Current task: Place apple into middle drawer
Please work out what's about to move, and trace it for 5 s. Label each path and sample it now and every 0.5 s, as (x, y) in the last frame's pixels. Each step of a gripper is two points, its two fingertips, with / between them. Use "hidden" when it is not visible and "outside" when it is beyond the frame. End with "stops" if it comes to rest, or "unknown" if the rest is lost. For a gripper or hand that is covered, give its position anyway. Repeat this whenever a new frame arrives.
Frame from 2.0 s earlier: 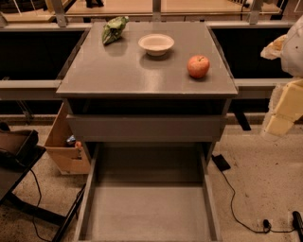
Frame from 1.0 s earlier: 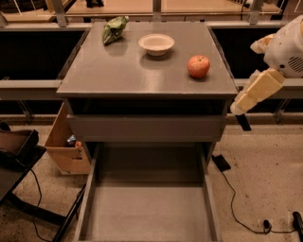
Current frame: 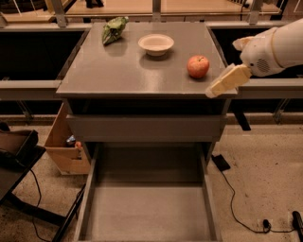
robot gripper: (209, 94)/(234, 43) (193, 88)/(219, 44) (183, 84)/(209, 46) (178, 86)/(205, 50) (182, 81)/(208, 49) (183, 77)/(209, 46) (184, 72)/(209, 44) (184, 74)/(204, 50) (183, 75)/(198, 55) (183, 76)/(195, 59) (184, 75)/(195, 59)

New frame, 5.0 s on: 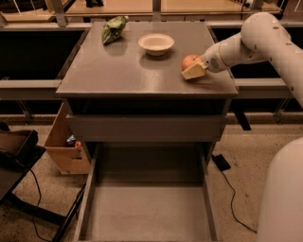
red apple: (193, 66) (203, 65) (224, 69) (222, 111) (209, 138) (197, 153) (179, 175) (163, 187) (155, 194) (151, 197) (150, 199)
robot gripper: (184, 75)/(195, 59) (194, 76)/(205, 58) (213, 83)/(224, 62) (210, 123)/(221, 102) (197, 149)/(209, 130) (187, 164)/(198, 147) (169, 186)/(180, 168) (155, 198)/(165, 182) (148, 204)/(158, 188) (143, 207)/(154, 192) (142, 208)/(152, 193)

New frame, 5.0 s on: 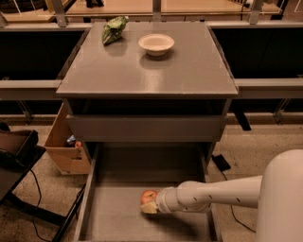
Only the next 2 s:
robot gripper: (142, 208)/(152, 193) (139, 212)/(156, 191) (138, 216)/(161, 188) (138, 218)/(165, 186) (139, 222)/(168, 186)

